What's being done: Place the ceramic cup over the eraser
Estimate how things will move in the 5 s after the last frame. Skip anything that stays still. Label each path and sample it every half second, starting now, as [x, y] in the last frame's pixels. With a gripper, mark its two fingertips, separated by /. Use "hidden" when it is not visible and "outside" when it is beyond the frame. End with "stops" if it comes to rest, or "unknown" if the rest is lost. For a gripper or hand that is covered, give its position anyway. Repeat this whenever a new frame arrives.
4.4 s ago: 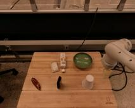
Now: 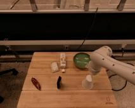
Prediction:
white cup: [88, 82] [88, 82] [88, 82] [87, 82] [86, 81] [86, 80] [85, 79] [84, 79] [83, 78] [82, 77] [81, 77]
robot's right gripper: [93, 82]/[86, 68] [93, 82]/[85, 69] [93, 84]/[86, 70] [94, 85]/[86, 72] [91, 83]/[87, 75] [88, 80]/[87, 79] [88, 79]/[88, 78] [89, 80]/[86, 76] [87, 78]/[87, 77] [86, 76]/[86, 75] [85, 75]/[84, 74]

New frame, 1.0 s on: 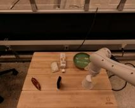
white cup: [88, 82] [87, 82] [86, 81] [86, 80] [85, 79] [84, 79] [83, 78] [82, 77] [81, 77] [81, 76] [78, 75]
robot's right gripper: [93, 84]/[86, 70] [94, 85]/[86, 72] [91, 83]/[87, 75] [88, 80]/[87, 79] [88, 79]/[88, 78] [89, 80]/[86, 76] [87, 78]/[87, 77] [86, 76]/[86, 75] [85, 75]/[84, 74] [83, 72]/[82, 71] [79, 71]/[78, 70]

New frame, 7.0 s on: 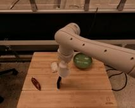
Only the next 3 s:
white cup: [64, 70] [62, 73] [60, 76] [59, 79] [59, 80] [59, 82] [59, 82]
robot's right gripper: [65, 67]/[63, 66] [64, 69]/[63, 69] [61, 73]/[60, 72] [59, 74]/[58, 74] [59, 76]/[58, 75] [60, 78]/[57, 76] [64, 81]/[53, 74]

